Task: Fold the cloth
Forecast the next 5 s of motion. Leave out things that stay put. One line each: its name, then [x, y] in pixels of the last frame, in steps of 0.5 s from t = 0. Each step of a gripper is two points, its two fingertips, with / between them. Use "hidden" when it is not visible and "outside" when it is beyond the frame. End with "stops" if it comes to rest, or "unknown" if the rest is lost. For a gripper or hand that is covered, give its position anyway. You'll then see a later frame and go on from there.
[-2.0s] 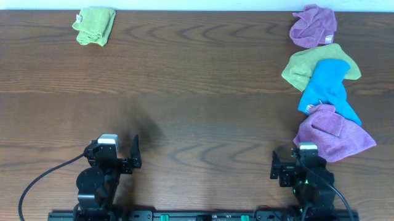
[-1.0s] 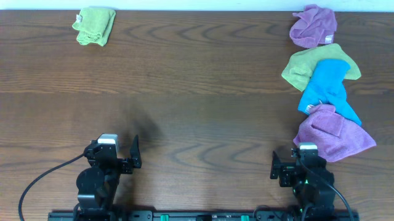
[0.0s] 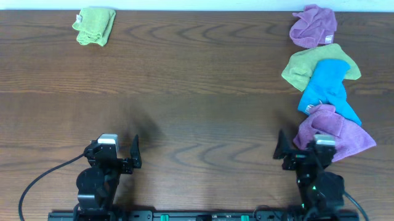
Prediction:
purple cloth: [332, 134] [332, 134] [332, 134] [331, 134] [324, 125] [285, 90] [225, 85] [223, 84] [202, 101] [188, 112] [189, 108]
robot's right gripper: [283, 129]/[316, 132] [310, 112]/[334, 130] [338, 102]/[364, 121] [334, 118]/[339, 121] [337, 97]/[337, 97] [245, 55]/[245, 55] [240, 35]/[240, 35] [239, 34]/[239, 34] [183, 98]/[206, 81] [192, 111]/[208, 100] [196, 103]/[211, 94]

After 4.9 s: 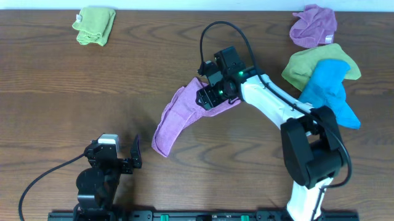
purple cloth: [189, 112] [190, 90] [191, 67] [182, 48] [199, 80] [199, 80] [199, 80] [209, 76] [220, 72] [225, 71] [225, 71]
robot's right gripper: [197, 102]/[212, 94] [199, 103]/[204, 100] [189, 56]/[189, 56] [204, 82]/[210, 80] [205, 74]/[209, 72] [219, 66]/[219, 66] [221, 65]/[221, 65] [228, 63]/[228, 63] [253, 57]/[260, 56] [241, 22]/[265, 19] [259, 27]/[259, 27]

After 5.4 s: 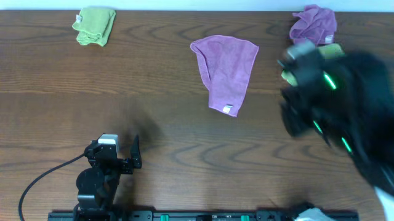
purple cloth: [225, 71] [225, 71] [225, 71] [225, 71] [225, 71] [225, 71] [225, 71] [225, 71] [226, 71] [221, 74] [217, 77]
robot's left gripper: [106, 135]/[137, 136] [122, 134]/[150, 140] [141, 138]/[160, 142] [144, 118]/[164, 122] [173, 59]/[198, 69] [202, 63]/[202, 64] [210, 67]/[211, 67] [209, 71]/[210, 71] [210, 76]/[210, 76] [202, 82]/[202, 82] [194, 83]/[194, 83]
robot's right gripper: [286, 97]/[286, 97] [290, 162]/[290, 162] [277, 159]/[277, 159] [272, 144]/[273, 143] [273, 125]/[274, 124] [278, 123]/[278, 123] [279, 124]/[279, 124] [276, 122]/[276, 122] [269, 119]/[269, 119] [254, 102]/[254, 102] [233, 102]/[233, 102]

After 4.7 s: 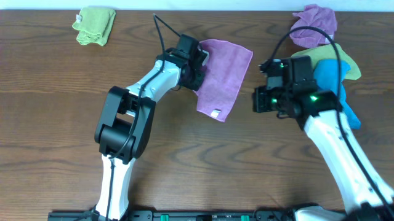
purple cloth: [219, 76] [216, 79] [213, 81] [211, 84] [210, 86] stops
robot's left gripper: [196, 82]/[196, 82] [193, 83]/[194, 83] [193, 85]/[193, 85] [184, 91]/[184, 91] [170, 94]/[171, 94] [162, 92]/[162, 92] [182, 100]/[182, 100] [189, 123]/[190, 123] [189, 113]/[190, 113] [187, 119]/[187, 119] [185, 123]/[185, 123]
robot's right gripper: [251, 97]/[251, 97] [228, 98]/[228, 98] [221, 108]/[221, 108] [227, 112]/[227, 112] [237, 112]/[237, 112] [245, 109]/[245, 109] [248, 103]/[248, 103] [246, 101]/[246, 101] [245, 101]/[245, 101] [245, 102]/[245, 102] [227, 97]/[227, 97]

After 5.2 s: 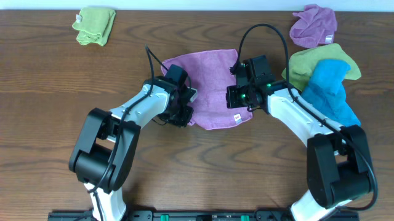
purple cloth: [209, 88] [209, 88] [209, 88] [209, 88] [209, 88] [209, 88] [209, 88] [209, 88] [209, 88] [207, 91] [200, 93]
robot's left gripper: [185, 122]/[186, 123] [186, 115]/[186, 115] [185, 116]/[186, 116] [184, 119]/[185, 119] [185, 121]/[186, 121] [188, 109]/[188, 110] [186, 114]/[186, 114] [187, 113]/[187, 113] [185, 118]/[186, 118] [177, 127]/[177, 127] [159, 120]/[159, 120]
robot's right gripper: [227, 98]/[227, 98] [227, 98]/[227, 98] [227, 97]/[227, 97] [223, 89]/[223, 89] [224, 95]/[224, 95] [224, 95]/[224, 95] stops

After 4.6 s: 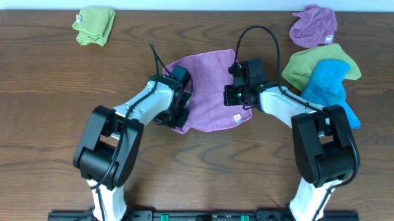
purple cloth: [206, 91] [199, 93] [199, 95] [199, 95] [199, 95] [199, 95] [199, 95] [199, 95] [199, 95] [199, 89] [201, 84]
robot's left gripper: [174, 126]/[174, 126] [158, 121]/[159, 122] [162, 110]/[162, 110] [161, 104]/[183, 108] [150, 115]/[167, 113] [149, 133]/[161, 128] [154, 139]/[163, 133] [158, 132]/[165, 125] [160, 131]/[161, 131] [161, 112]/[161, 112] [169, 92]/[170, 91]
robot's right gripper: [226, 96]/[226, 96] [226, 97]/[226, 97] [239, 81]/[239, 81] [258, 134]/[274, 130] [230, 149]/[253, 143] [238, 132]/[252, 138] [234, 127]/[244, 133] [233, 125]/[241, 131] [234, 127]/[234, 127] [233, 113]/[233, 113] [241, 108]/[241, 108]

